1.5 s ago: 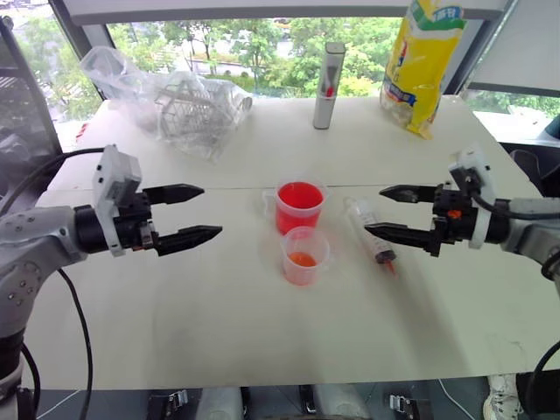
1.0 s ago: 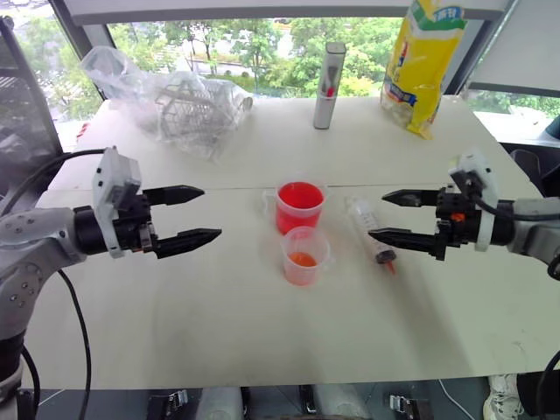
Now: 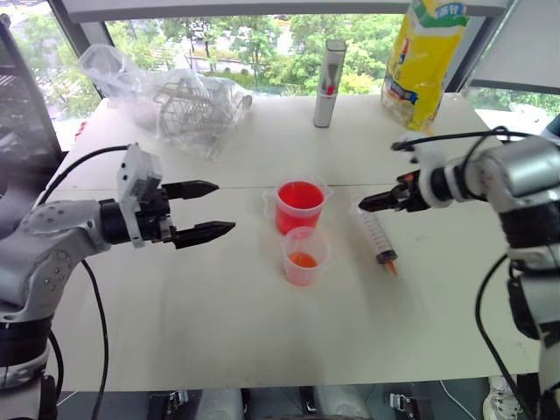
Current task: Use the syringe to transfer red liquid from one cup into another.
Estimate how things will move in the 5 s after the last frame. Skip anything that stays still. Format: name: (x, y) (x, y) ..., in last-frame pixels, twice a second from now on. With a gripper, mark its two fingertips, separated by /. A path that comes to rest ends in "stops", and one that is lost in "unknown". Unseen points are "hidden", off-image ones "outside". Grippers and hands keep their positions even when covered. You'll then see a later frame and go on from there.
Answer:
clear plastic syringe with orange tip: (371, 233) (369, 212) (367, 192) (361, 136) (328, 139) (299, 144) (299, 153) (292, 157) (291, 162) (292, 163) (296, 160)
left gripper: (220, 187)/(236, 224) (217, 184)/(236, 221) (215, 181)/(236, 218) (213, 171)/(235, 207) (234, 139)/(255, 174) (255, 109)/(275, 143) (271, 97)/(290, 132) (263, 97)/(277, 132) (279, 93)/(292, 127) (292, 100)/(301, 124) (299, 113)/(303, 118)
right gripper: (367, 201)/(358, 207) (363, 189)/(354, 194) (358, 176)/(350, 181) (357, 131)/(345, 135) (327, 129)/(311, 141) (302, 130)/(283, 149) (301, 140)/(283, 157) (295, 144)/(275, 163) (294, 151)/(274, 168) (295, 152)/(276, 169) (298, 149)/(279, 166)

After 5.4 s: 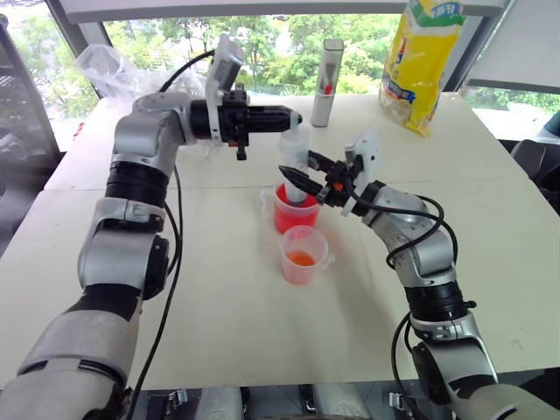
clear plastic syringe with orange tip: (295, 161) (295, 156) (293, 155) (291, 154) (298, 144) (319, 118) (324, 173) (315, 189) stops
left gripper: (299, 115)/(303, 120) (299, 108)/(303, 112) (297, 98)/(304, 111) (278, 85)/(292, 117) (252, 86)/(268, 117) (242, 87)/(258, 117) (265, 89)/(278, 120) (291, 81)/(297, 116) (310, 103)/(312, 144) (326, 116)/(327, 136) (326, 127)/(329, 137)
right gripper: (297, 150)/(278, 167) (298, 149)/(279, 165) (296, 152)/(276, 167) (294, 150)/(274, 167) (301, 139)/(280, 157) (320, 117)/(296, 139) (326, 170)/(302, 189) (318, 186)/(295, 205) stops

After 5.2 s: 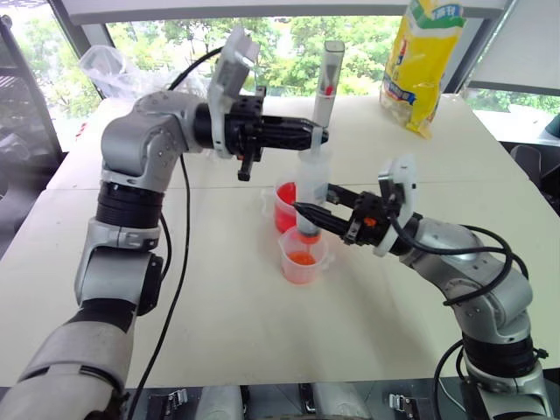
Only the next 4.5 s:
clear plastic syringe with orange tip: (312, 187) (309, 190) (305, 195) (308, 190) (311, 180) (323, 167) (362, 144) (368, 182) (373, 219) (375, 234)
left gripper: (326, 131)/(329, 137) (321, 137)/(325, 143) (320, 144)/(322, 150) (319, 134)/(320, 152) (277, 123)/(283, 159) (244, 130)/(256, 163) (244, 143)/(259, 177) (241, 161)/(256, 196) (238, 178)/(252, 215) (235, 186)/(250, 223)
right gripper: (315, 186)/(292, 204) (312, 184)/(289, 202) (309, 187)/(286, 205) (311, 183)/(289, 200) (315, 175)/(292, 191) (324, 162)/(302, 176) (356, 136)/(344, 139) (362, 163)/(352, 167) (369, 190)/(360, 195) (376, 202)/(367, 207)

